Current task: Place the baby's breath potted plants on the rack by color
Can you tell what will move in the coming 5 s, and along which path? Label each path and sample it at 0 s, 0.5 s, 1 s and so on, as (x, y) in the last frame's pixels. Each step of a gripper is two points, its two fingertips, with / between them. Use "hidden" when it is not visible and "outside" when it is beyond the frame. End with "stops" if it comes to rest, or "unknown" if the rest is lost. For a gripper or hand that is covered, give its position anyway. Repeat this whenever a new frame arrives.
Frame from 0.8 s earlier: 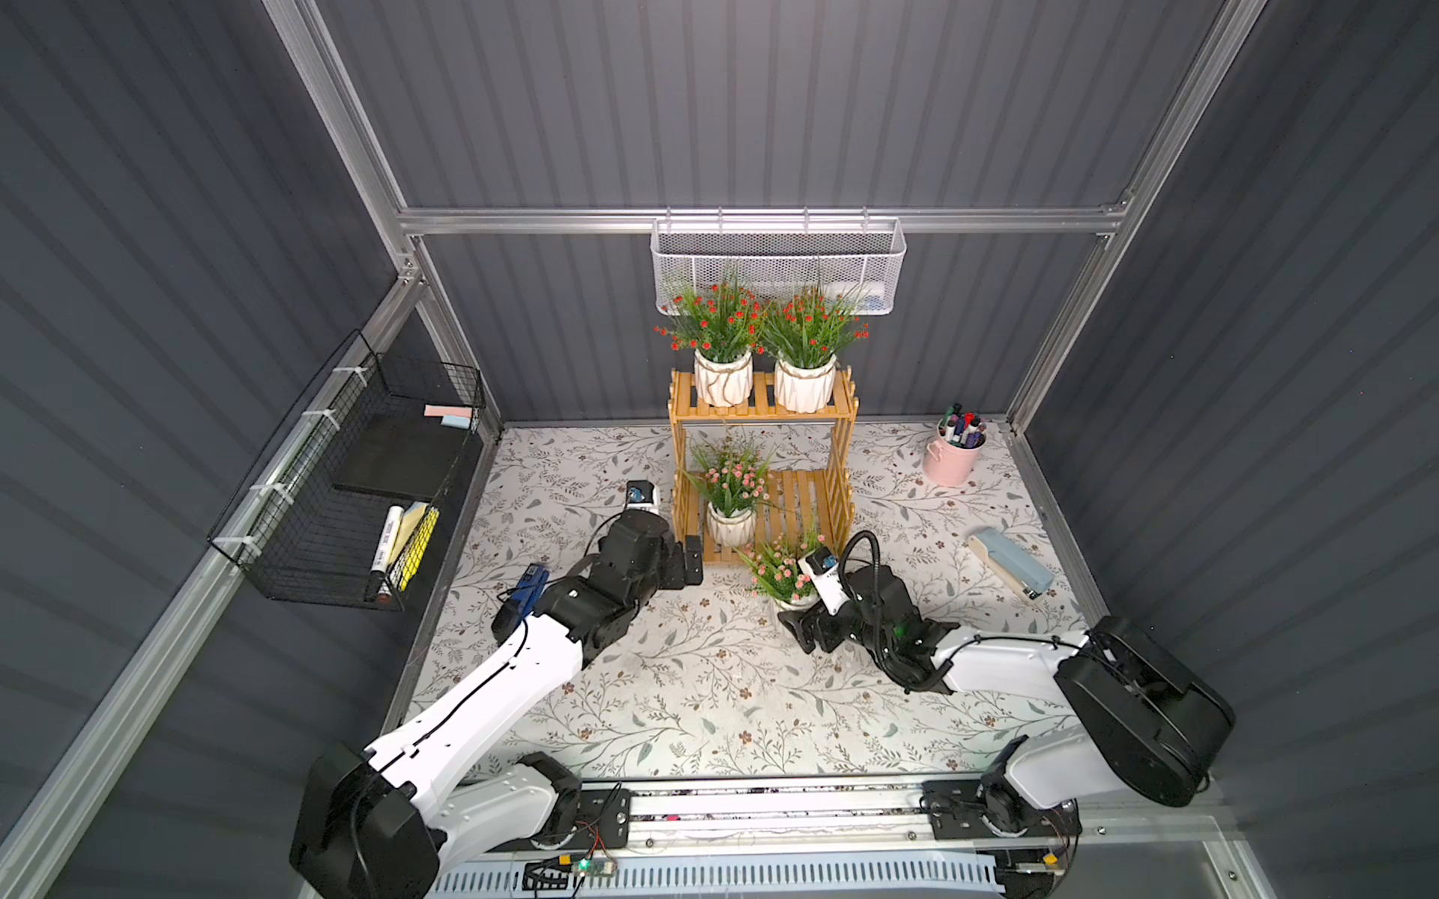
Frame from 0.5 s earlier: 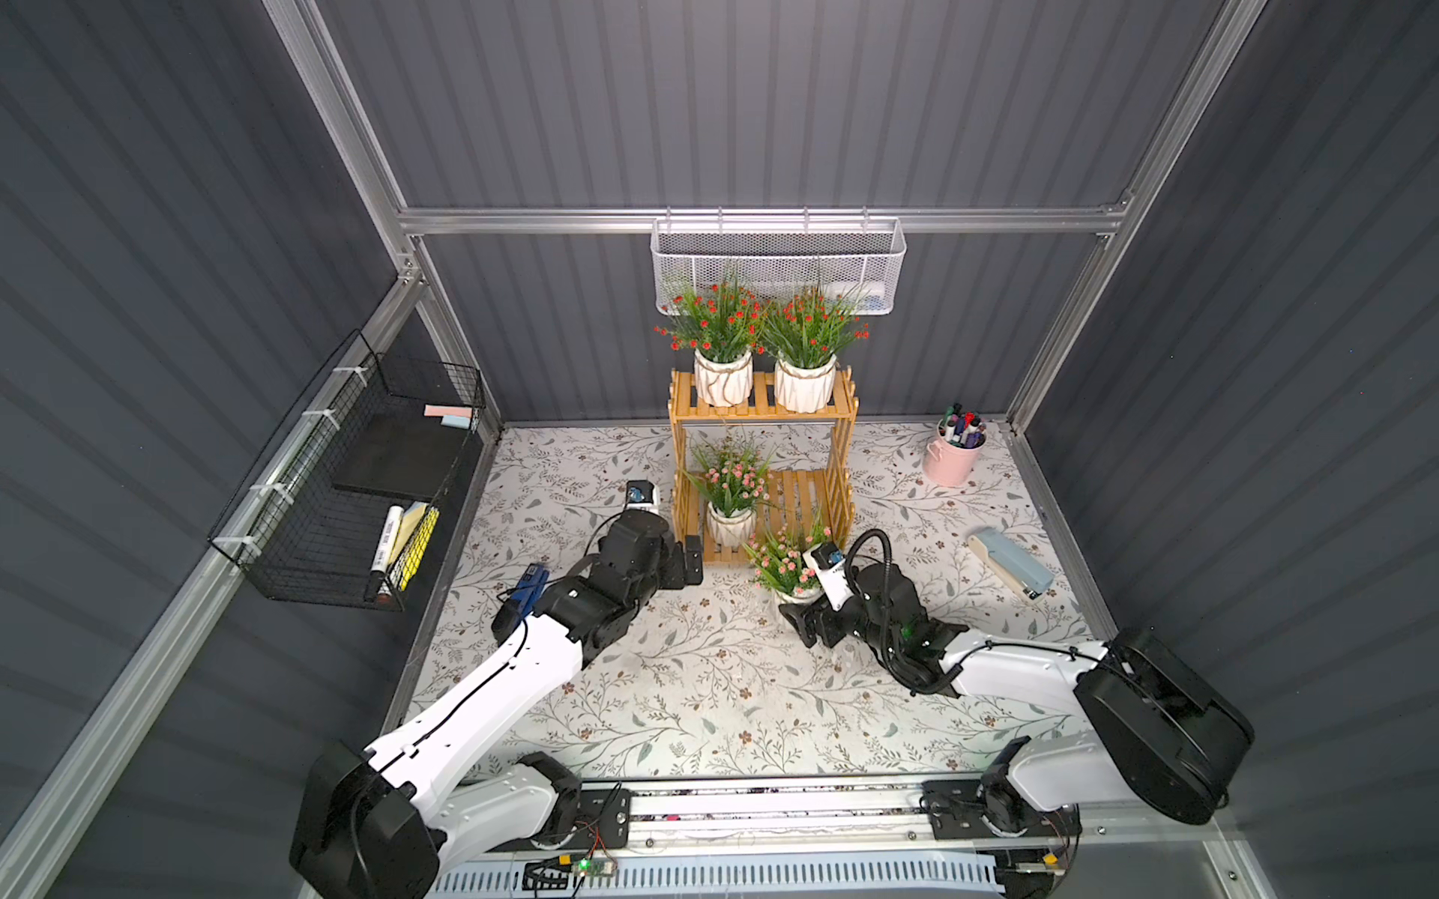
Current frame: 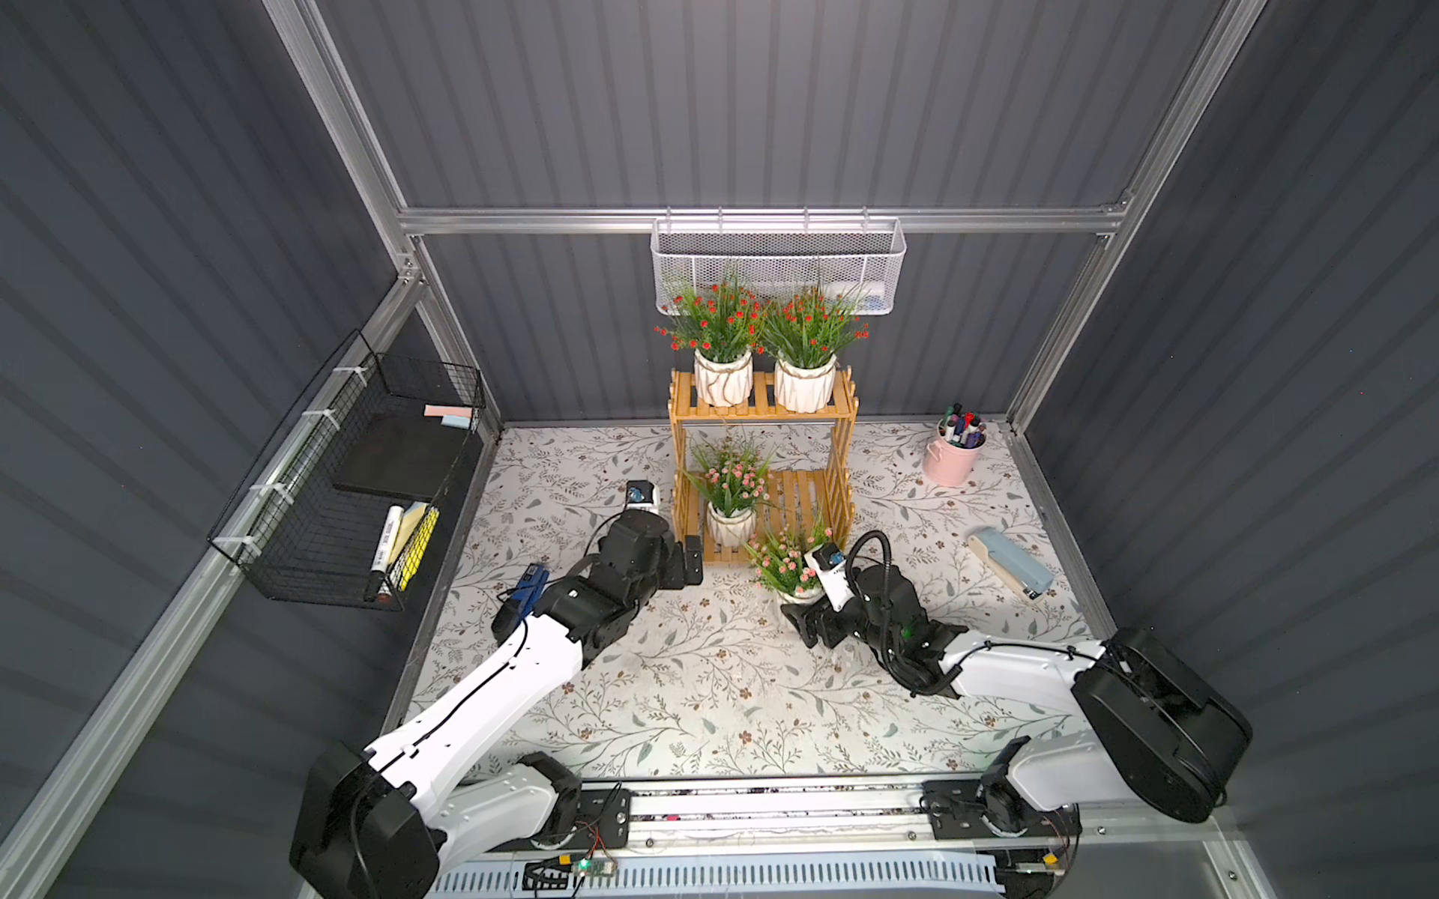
pink-flowered plant in white pot: (789, 569) (784, 544) (780, 517) (778, 494) (780, 490) (780, 488) (788, 490) stops
left gripper: (697, 539)/(686, 539) (695, 539)/(684, 539) (693, 539)/(682, 539) (690, 539)/(679, 539) (686, 537)/(675, 537) (681, 542)/(670, 542) (681, 544)/(670, 544) (669, 529)/(657, 529) (653, 510)/(642, 510) (634, 527)/(622, 529) (615, 531)/(606, 533)
right gripper: (782, 609)/(809, 593) (773, 582)/(802, 571) (767, 552)/(797, 545) (767, 521)/(794, 519) (767, 515)/(794, 512) (767, 512)/(794, 510) (784, 516)/(799, 514) (844, 513)/(855, 515) (914, 509)/(924, 515) (938, 530)/(947, 533) (922, 542)/(931, 546)

